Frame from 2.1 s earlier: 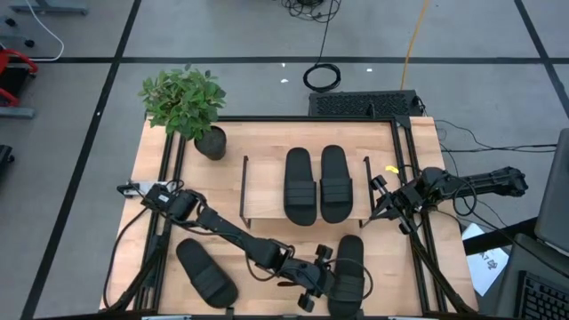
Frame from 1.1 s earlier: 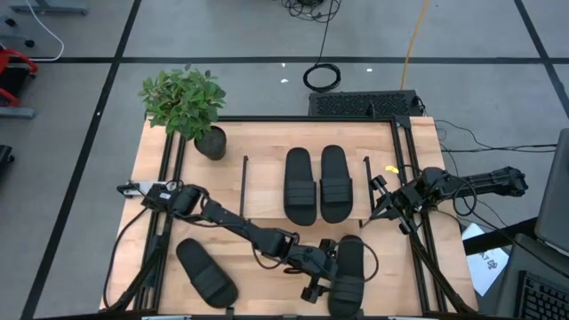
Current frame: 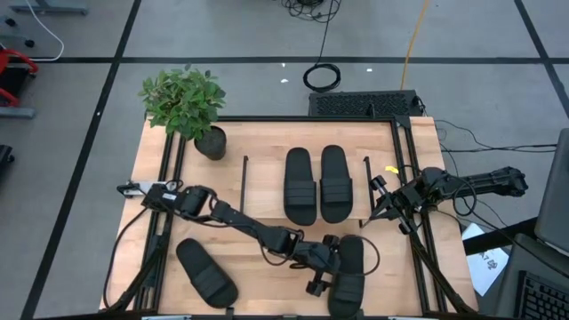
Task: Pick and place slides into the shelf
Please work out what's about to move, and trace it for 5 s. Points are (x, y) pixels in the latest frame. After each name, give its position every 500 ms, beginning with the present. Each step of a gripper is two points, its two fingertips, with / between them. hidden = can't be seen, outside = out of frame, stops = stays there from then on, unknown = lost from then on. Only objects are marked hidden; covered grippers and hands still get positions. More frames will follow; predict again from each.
black slide sandal: (347, 276) (347, 276) (347, 278) (347, 279) (345, 282) (341, 288) (336, 300) (332, 300) (331, 301) (332, 295) (333, 281)
robot's left gripper: (346, 263)/(338, 286) (342, 276)/(337, 290) (342, 279)/(339, 286) (341, 284)/(341, 284) (335, 298)/(335, 299) (332, 302)/(332, 302) outside (326, 317)/(326, 317) outside (328, 306)/(328, 306) (330, 281)/(330, 281)

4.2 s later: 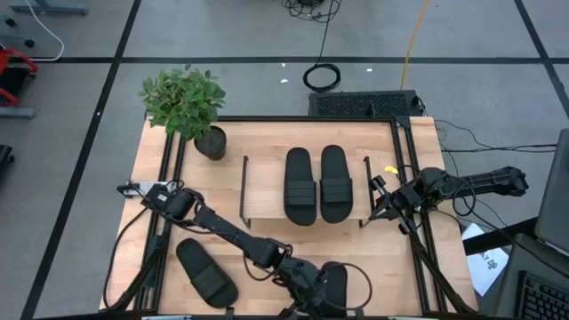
black slide sandal: (331, 303) (332, 289) (334, 276) (335, 265) (335, 265) (335, 265) (335, 265) (335, 265) (335, 265) (336, 260) (338, 254)
robot's left gripper: outside (328, 295)/(328, 295) (331, 275)/(331, 275) (330, 266)/(329, 267) (334, 259)/(330, 269) (329, 269)/(325, 282) (330, 281)/(326, 296) (338, 269)/(334, 290) (334, 271)/(328, 288) (333, 261)/(329, 276) (333, 267)/(331, 273)

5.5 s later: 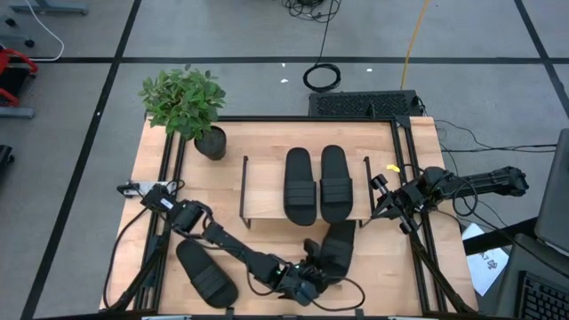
black slide sandal: (338, 246) (337, 225) (340, 219) (341, 224) (343, 228) stops
black slide sandal: (300, 187) (300, 182) (299, 175) stops
robot's left gripper: (333, 259)/(333, 259) (335, 234)/(335, 234) (338, 224)/(338, 224) (341, 240)/(341, 245) (341, 239)/(341, 252) (338, 237)/(337, 250) (328, 259)/(327, 271) (263, 203)/(271, 214) (237, 193)/(247, 205) (271, 232)/(269, 247) (285, 204)/(282, 220)
robot's right gripper: (373, 217)/(373, 217) (373, 217)/(373, 217) (373, 217)/(373, 217) (373, 217)/(373, 217) (373, 217)/(373, 217) (373, 217)/(373, 217) (372, 217)/(372, 217) (366, 207)/(366, 207) stops

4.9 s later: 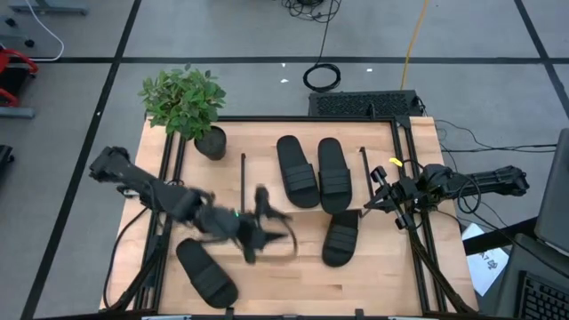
robot's left gripper: (293, 219)/(289, 235) (245, 180)/(247, 196) (228, 183)/(232, 197) (234, 201)/(234, 214) (238, 204)/(238, 221) (239, 203)/(239, 220) (241, 200)/(241, 216) (241, 200)/(242, 216) (245, 209)/(244, 220) (250, 209)/(251, 217) (253, 205)/(253, 213)
robot's right gripper: (365, 206)/(365, 206) (365, 206)/(365, 206) (362, 204)/(361, 200) (363, 207)/(358, 196) (374, 200)/(370, 190) (379, 210)/(376, 202) (372, 220)/(367, 213) stops

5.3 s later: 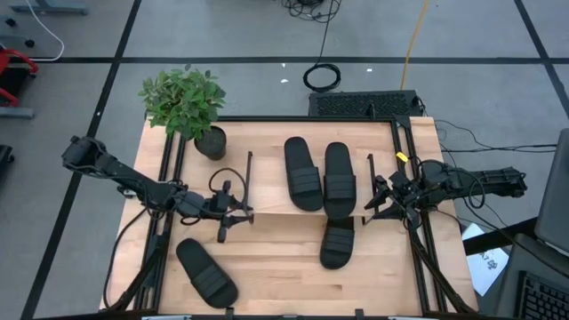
robot's left gripper: (253, 210)/(253, 218) (252, 211)/(252, 219) (252, 204)/(252, 224) (251, 198)/(251, 224) (243, 194)/(244, 220) (242, 206)/(238, 231) (238, 223)/(238, 224) (238, 223)/(238, 223) stops
robot's right gripper: (373, 217)/(366, 209) (371, 216)/(365, 208) (370, 216)/(364, 207) (370, 216)/(364, 207) (379, 216)/(371, 207) (399, 223)/(390, 214) (416, 241)/(416, 241) (409, 261)/(409, 261) (361, 226)/(361, 226) (375, 263)/(375, 263) (362, 269)/(362, 269)

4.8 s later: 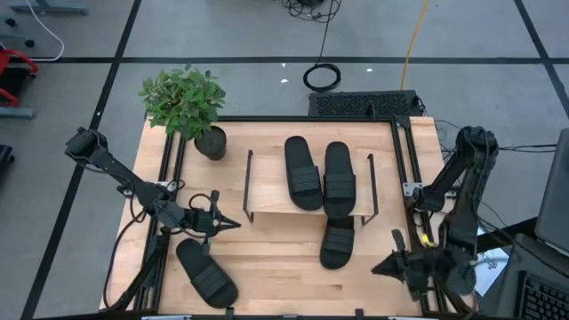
robot's right gripper: (373, 272)/(373, 272) (351, 270)/(350, 265) (337, 268)/(335, 254) (335, 252)/(335, 241) (339, 249)/(339, 249) (334, 265)/(334, 264) (336, 267)/(336, 263) (340, 257)/(339, 241) (341, 247)/(341, 234) (341, 239)/(341, 238) (337, 246)/(337, 245)

